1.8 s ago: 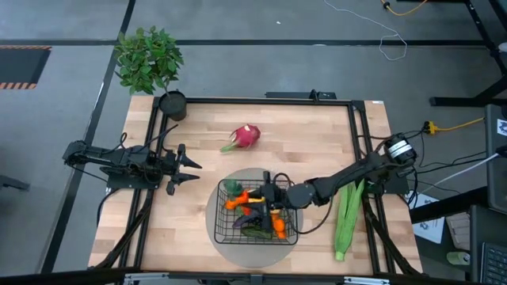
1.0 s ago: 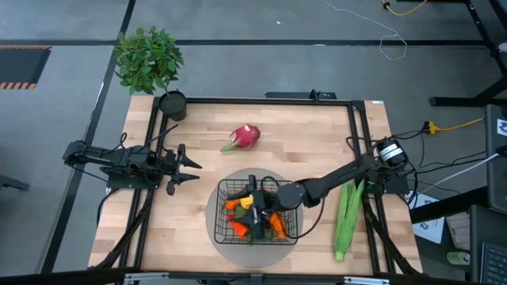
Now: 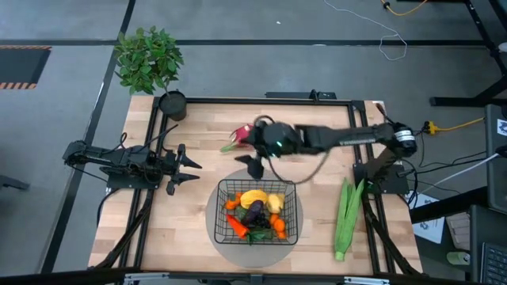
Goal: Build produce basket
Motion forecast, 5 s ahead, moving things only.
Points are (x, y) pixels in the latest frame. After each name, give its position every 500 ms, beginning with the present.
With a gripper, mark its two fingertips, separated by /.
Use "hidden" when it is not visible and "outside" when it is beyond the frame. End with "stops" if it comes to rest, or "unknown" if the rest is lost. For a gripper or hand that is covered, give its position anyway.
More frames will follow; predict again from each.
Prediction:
pink dragon fruit: (244, 137) (245, 138) (247, 139) hidden (259, 146) (256, 144) (256, 144) (259, 159) (260, 192) (261, 214) (261, 216)
robot's right gripper: (235, 159)/(239, 143) (232, 142)/(233, 126) (233, 149)/(230, 135) (243, 146)/(239, 132) (245, 147)/(245, 139) (246, 144)/(246, 144) (247, 133)/(247, 132) (262, 152)/(262, 152) (265, 188)/(265, 188) (259, 203)/(260, 200) (259, 217)/(260, 207)

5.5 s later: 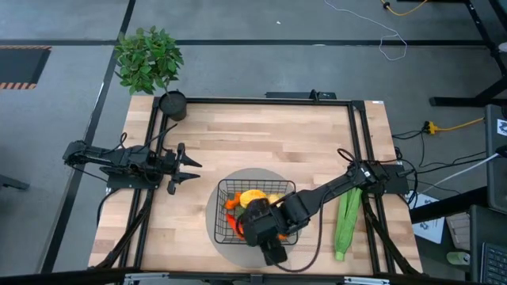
pink dragon fruit: hidden (264, 223) (264, 222) (260, 222) (256, 222) (257, 222) (252, 226) stops
robot's right gripper: (259, 244)/(255, 230) (244, 223)/(242, 209) (252, 206)/(252, 192) (259, 229)/(258, 215) (247, 206)/(250, 193) (251, 198)/(256, 186) (270, 218)/(272, 205) (281, 223)/(282, 208) (306, 199)/(314, 188) (333, 217)/(344, 217) (344, 213)/(355, 213)

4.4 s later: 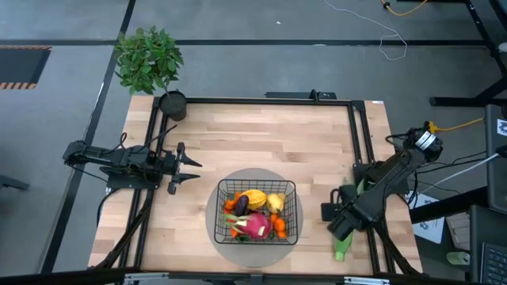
green corn in husk: (347, 219) (347, 219) (347, 219) (346, 217) (342, 210) (324, 195) (301, 166) (267, 180) (254, 194) (257, 198) (258, 200)
robot's right gripper: (340, 213)/(351, 213) (342, 213)/(353, 213) (348, 211)/(359, 211) (335, 209)/(345, 208) (346, 205)/(346, 205) (323, 186)/(323, 186) (301, 155)/(301, 155) (256, 180)/(256, 180) (253, 183)/(253, 183) (258, 189)/(258, 189) (260, 196)/(260, 196)

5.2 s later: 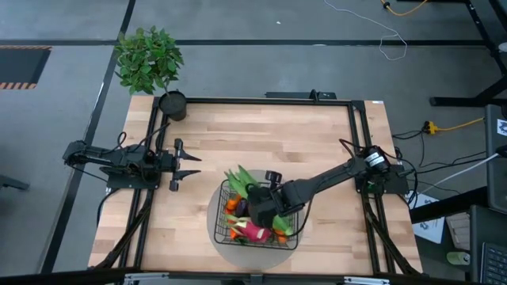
robot's right gripper: (258, 196)/(258, 196) (257, 200)/(257, 199) (255, 202)/(254, 194) (253, 208)/(253, 199) (259, 211)/(259, 203) (255, 213)/(254, 204) (266, 225)/(265, 215) (271, 211)/(270, 202) (296, 187)/(296, 177) (314, 172)/(313, 163) (317, 163)/(317, 154)

